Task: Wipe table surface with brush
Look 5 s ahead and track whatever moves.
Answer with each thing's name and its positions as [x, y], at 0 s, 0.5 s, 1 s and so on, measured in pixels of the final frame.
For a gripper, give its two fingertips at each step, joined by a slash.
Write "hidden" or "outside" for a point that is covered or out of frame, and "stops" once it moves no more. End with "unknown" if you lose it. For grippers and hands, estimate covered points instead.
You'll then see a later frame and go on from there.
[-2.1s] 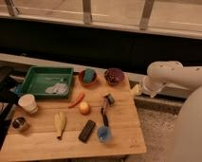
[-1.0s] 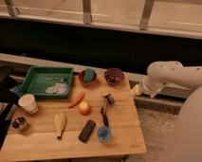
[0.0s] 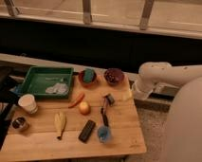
black-handled brush: [106, 109] [106, 109] [106, 109] [106, 109] [106, 109] [106, 109] [105, 109] [105, 109] [110, 108] [118, 104] [111, 101]
robot's right gripper: [126, 99]/[145, 97] [111, 102]/[129, 100] [103, 102]/[121, 100] [100, 106]/[118, 104] [97, 113]/[113, 110] [95, 114]/[110, 112] [101, 113]/[106, 112] [102, 112]/[103, 111] [107, 109]/[108, 109] [118, 104]/[119, 104] [108, 101]/[109, 101]

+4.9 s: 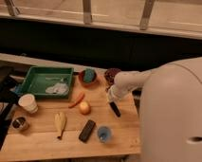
black-handled brush: [113, 101] [105, 104] [109, 106] [111, 104] [110, 101] [114, 101] [124, 107] [117, 102] [116, 101] [119, 102] [122, 104]
robot's right gripper: [110, 101]/[111, 101] [103, 104]/[104, 104] [115, 110]/[116, 110] [117, 108]/[118, 108] [107, 101]/[108, 101] [111, 102]/[112, 101] [122, 108]/[123, 108] [120, 102]/[121, 102] [107, 105]/[108, 105] [115, 110]/[116, 109] [120, 104]/[121, 104]

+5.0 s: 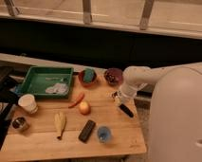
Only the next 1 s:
black-handled brush: [122, 104] [110, 104] [114, 105]
robot's right gripper: [120, 104]/[121, 104] [106, 104]/[108, 103] [110, 106]/[111, 105]

